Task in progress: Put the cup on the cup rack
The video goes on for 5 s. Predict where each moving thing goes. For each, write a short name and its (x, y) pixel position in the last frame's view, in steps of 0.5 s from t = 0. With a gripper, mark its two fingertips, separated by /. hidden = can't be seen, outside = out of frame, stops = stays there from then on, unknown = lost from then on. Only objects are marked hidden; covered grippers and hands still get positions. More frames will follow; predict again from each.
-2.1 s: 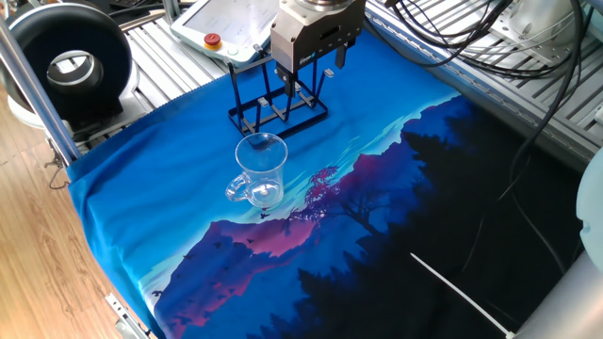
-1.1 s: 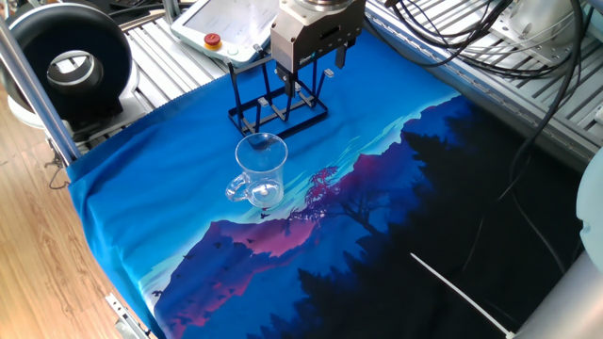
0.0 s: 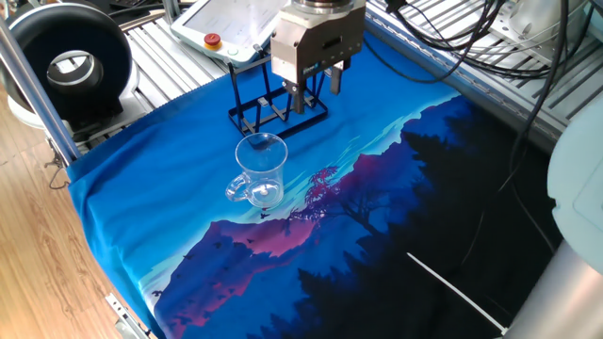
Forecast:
gripper: (319, 106)/(322, 104) (321, 105)/(323, 103) (317, 99)/(319, 97) (305, 106)/(306, 103) (283, 119)/(285, 116) (262, 127)/(263, 124) (257, 141)/(258, 138) (260, 146)/(261, 143) (283, 146)/(285, 143) (296, 155)/(297, 152) (288, 162)/(289, 159)

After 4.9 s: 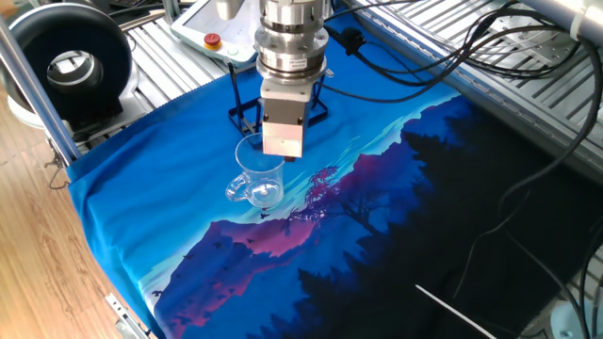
gripper: (289, 161)/(290, 158) (291, 165)/(292, 162) (277, 171)/(278, 168) (228, 179)/(230, 176) (211, 179)/(213, 177) (209, 181)/(210, 178) (221, 184)/(222, 181) (229, 183)/(229, 180) (234, 180)/(234, 177) (238, 178)/(237, 175) (241, 178)/(241, 175)

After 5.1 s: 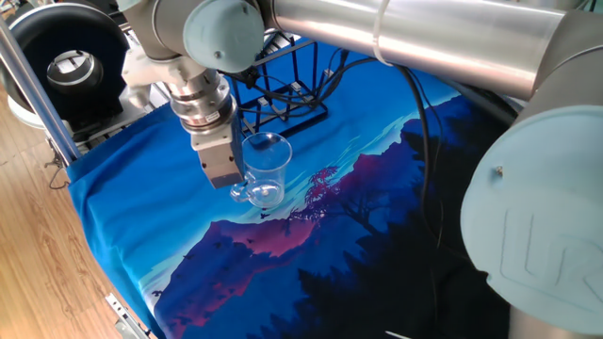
gripper: (242, 179)/(242, 176) (243, 183)/(243, 180) (239, 188)/(239, 185) (229, 189)/(229, 186) (228, 196)/(228, 193) (222, 208)/(224, 197) (212, 202)/(212, 198) (213, 197)/(212, 194) (223, 199)/(218, 190) (232, 205)/(217, 188) (246, 216)/(222, 194)

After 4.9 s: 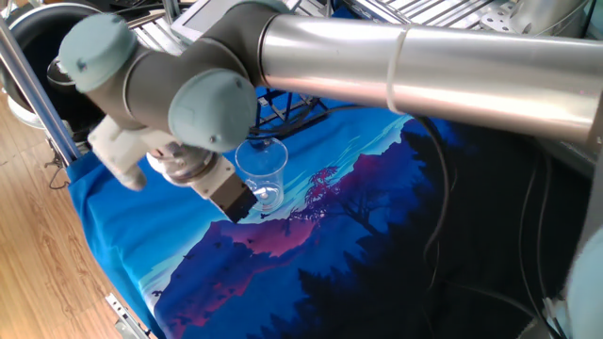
gripper: (243, 214)/(219, 192) (253, 223)/(228, 201) (246, 222)/(229, 205) (237, 231)/(222, 213) (250, 233)/(226, 209) (246, 237)/(222, 213) (241, 246)/(219, 221) (242, 243)/(221, 217) (243, 241)/(223, 214) (225, 254)/(212, 235) (222, 270)/(203, 242)

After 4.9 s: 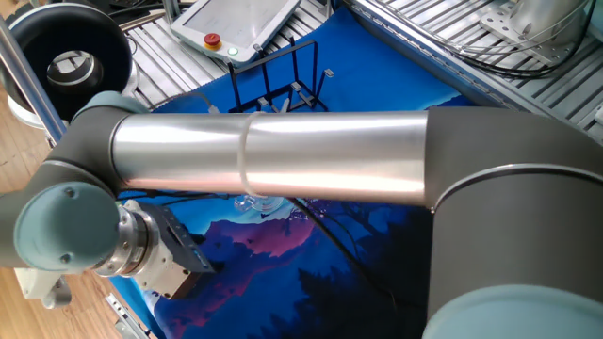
gripper: (224, 265)/(204, 237) (225, 272)/(207, 243) (222, 263)/(204, 233) (202, 252)/(180, 226) (215, 236)/(192, 213) (224, 234)/(199, 212) (221, 234)/(205, 219) (226, 243)/(203, 221) (234, 245)/(212, 223) (244, 238)/(222, 216) (254, 228)/(232, 206)

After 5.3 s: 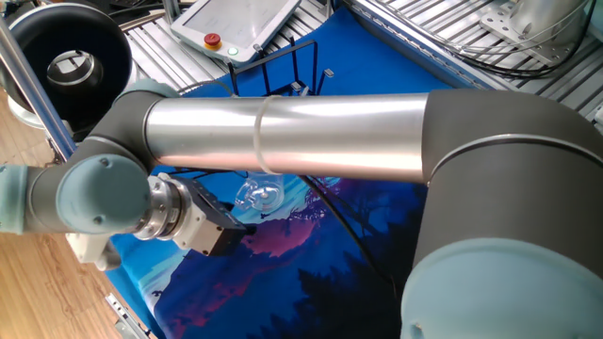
gripper: (258, 224)/(236, 202) (261, 226)/(242, 203) (249, 230)/(237, 213) (244, 221)/(231, 204) (245, 205)/(230, 190) (248, 195)/(233, 181) (252, 193)/(237, 180) (257, 201)/(235, 182) (258, 201)/(238, 184) (258, 206)/(244, 191) (258, 211)/(246, 196)

